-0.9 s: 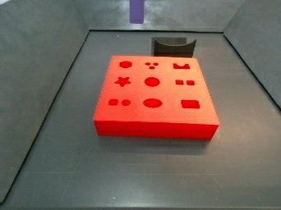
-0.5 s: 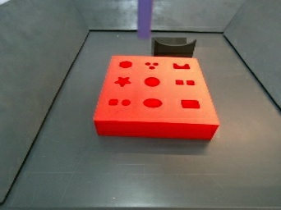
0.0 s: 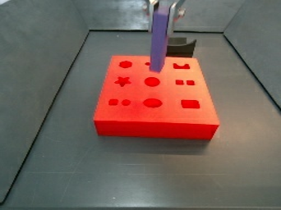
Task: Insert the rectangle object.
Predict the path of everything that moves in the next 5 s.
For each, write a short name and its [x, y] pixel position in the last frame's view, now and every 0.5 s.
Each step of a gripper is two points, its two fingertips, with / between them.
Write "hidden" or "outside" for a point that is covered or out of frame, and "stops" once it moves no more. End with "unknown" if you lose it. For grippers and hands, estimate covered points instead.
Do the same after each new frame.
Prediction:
purple rectangular peg: [159, 40] [160, 52] [164, 63] [174, 70] [185, 72] [192, 75] [193, 77] [195, 81] [202, 80] [202, 80] [198, 83]
gripper: [171, 32]/[149, 28] [167, 52]/[149, 44] [177, 59]/[161, 51] [180, 68]/[170, 58] [188, 70]/[182, 60] [195, 73]/[192, 63] [195, 76]/[191, 64] [197, 80]/[192, 68] [207, 80]/[202, 67] [206, 80]/[202, 68] [201, 81]/[198, 69]

